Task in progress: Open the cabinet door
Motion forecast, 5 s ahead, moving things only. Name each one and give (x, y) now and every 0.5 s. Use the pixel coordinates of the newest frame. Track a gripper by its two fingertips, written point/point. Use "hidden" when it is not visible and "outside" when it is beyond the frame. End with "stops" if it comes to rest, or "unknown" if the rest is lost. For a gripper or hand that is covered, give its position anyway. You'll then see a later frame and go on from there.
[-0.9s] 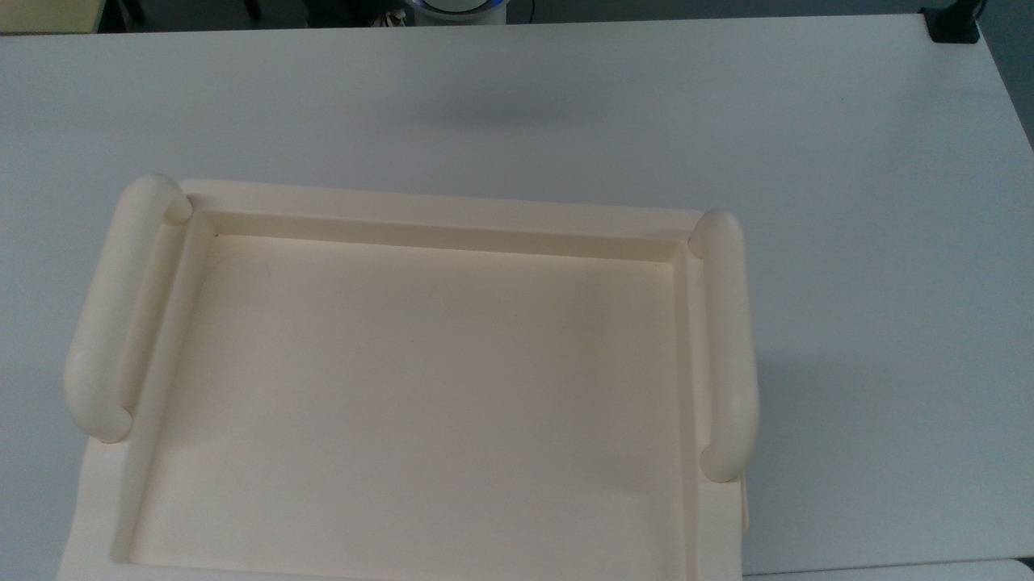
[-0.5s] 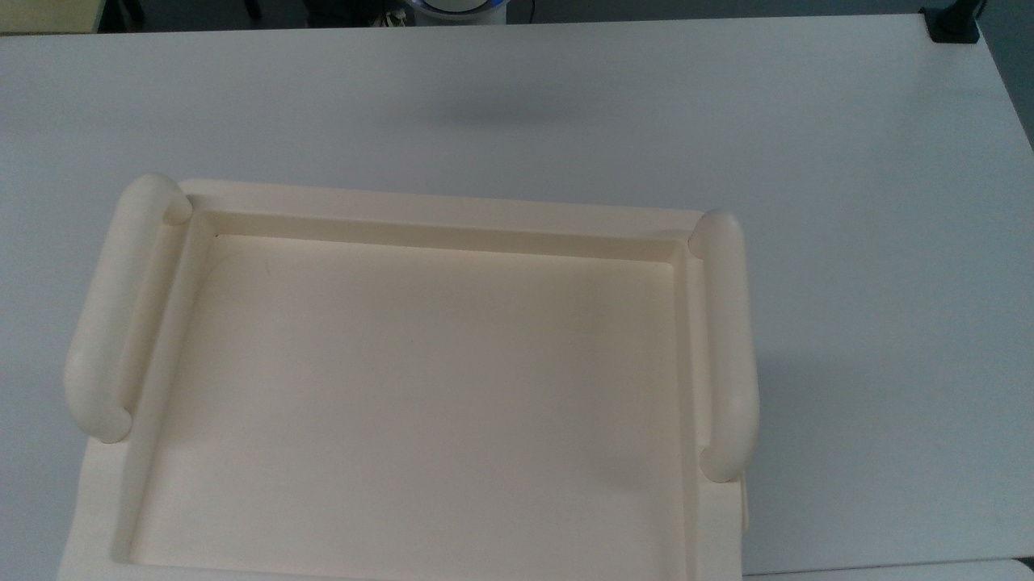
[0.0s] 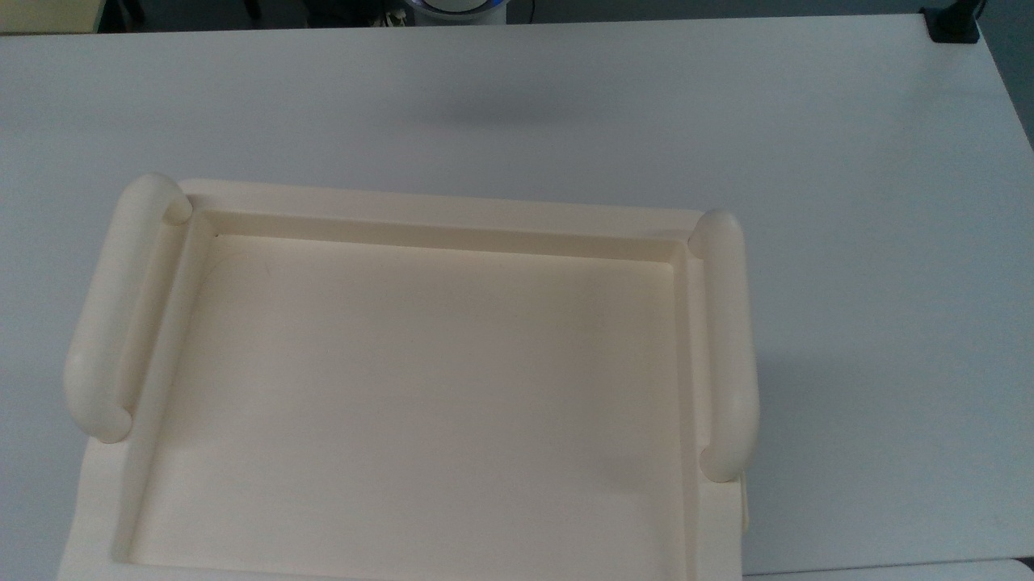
gripper: outside outside outside outside outside (424, 53)/(515, 50) (459, 165)/(562, 158) (490, 187)/(602, 185) (549, 232)/(648, 241) (568, 267)/(638, 275) (600, 273)/(620, 275)

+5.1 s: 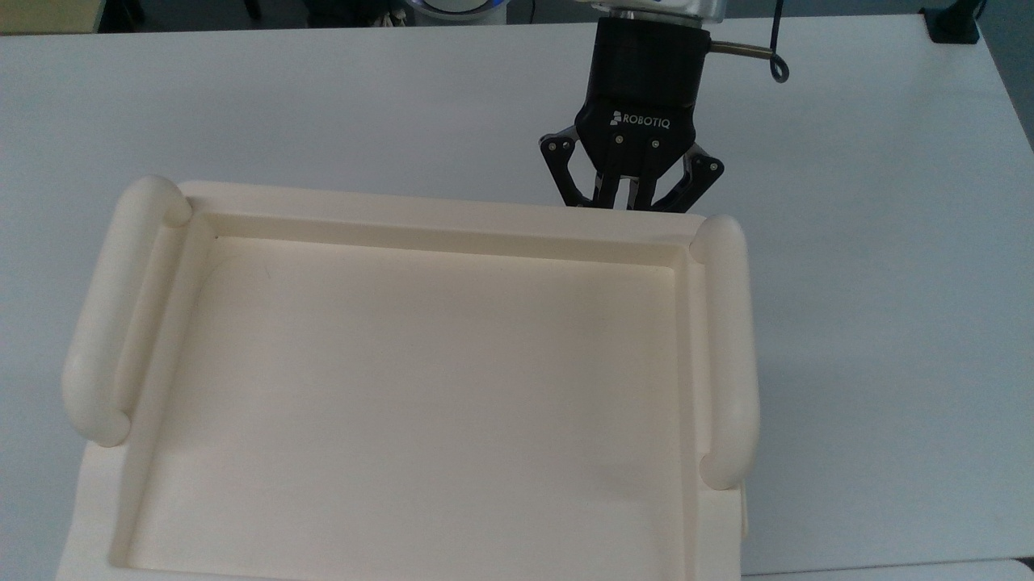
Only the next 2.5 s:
cream plastic cabinet door: hidden hidden (436, 231) (405, 184) (378, 162) (379, 163)
gripper: (601, 273)/(619, 275) (599, 265)/(618, 267) (581, 177)/(599, 179) (486, 76)/(521, 75) (326, 10)/(423, 12) outside

